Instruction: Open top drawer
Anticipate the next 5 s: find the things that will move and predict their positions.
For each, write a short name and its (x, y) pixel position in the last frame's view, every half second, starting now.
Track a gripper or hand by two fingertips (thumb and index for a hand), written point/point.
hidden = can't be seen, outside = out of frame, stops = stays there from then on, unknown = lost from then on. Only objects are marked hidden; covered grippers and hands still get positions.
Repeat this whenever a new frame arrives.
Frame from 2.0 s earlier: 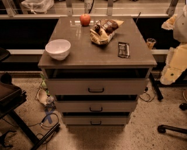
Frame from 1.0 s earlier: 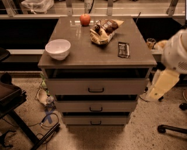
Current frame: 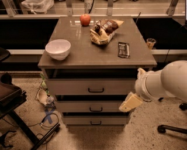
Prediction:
robot gripper: (138, 69)/(121, 110) (131, 72)/(116, 111) (123, 74)/(111, 111) (117, 75)/(108, 110) (114, 74)/(107, 107) (114, 75)/(107, 99) (113, 77)/(109, 91) (113, 78)/(110, 89) (113, 79)/(111, 88) stops

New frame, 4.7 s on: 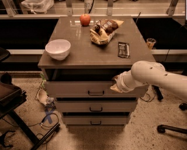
grey top drawer with black handle: (96, 84) (96, 84) (96, 84) (96, 84) (96, 84) (96, 84) (97, 85) (97, 87) (96, 89) stops
robot gripper: (113, 79)/(111, 88) (113, 79)/(111, 88) (113, 78)/(110, 92) (114, 77)/(110, 98) (115, 76)/(110, 104) (115, 74)/(110, 104) (115, 79)/(110, 100) (114, 85)/(111, 98) (113, 90)/(112, 99) (113, 93)/(112, 100) (113, 92)/(112, 100)

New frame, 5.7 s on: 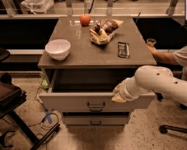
grey top drawer with black handle: (97, 89) (97, 90) (97, 90) (97, 91) (97, 95) (97, 98) stops
plastic cup of iced coffee: (151, 44) (163, 41) (175, 38) (183, 37) hidden hidden hidden hidden hidden hidden hidden
robot gripper: (113, 92)/(112, 99) (113, 92)/(113, 100) (113, 93)/(113, 100) (114, 96)/(114, 103) (116, 103)/(115, 111) (118, 108)/(118, 116) (118, 110)/(118, 118) (120, 104)/(120, 124) (122, 97)/(121, 130) (122, 91)/(121, 128) (119, 84)/(120, 109)
human hand: (154, 47)/(147, 45) (166, 44)/(158, 43) (178, 42)/(170, 40) (186, 40)/(178, 38) outside outside outside outside outside outside outside

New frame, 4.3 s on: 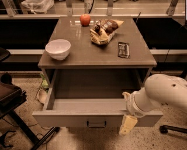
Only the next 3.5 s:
grey top drawer with black handle: (97, 98) (97, 98) (97, 98) (97, 98) (97, 98) (97, 101) (97, 103) (97, 104)
robot gripper: (123, 93)/(122, 134) (120, 86)/(120, 115) (117, 79)/(119, 97) (119, 85)/(120, 91) (122, 93)/(123, 97) (122, 101)/(123, 105) (122, 109)/(123, 112) (122, 109)/(123, 112)

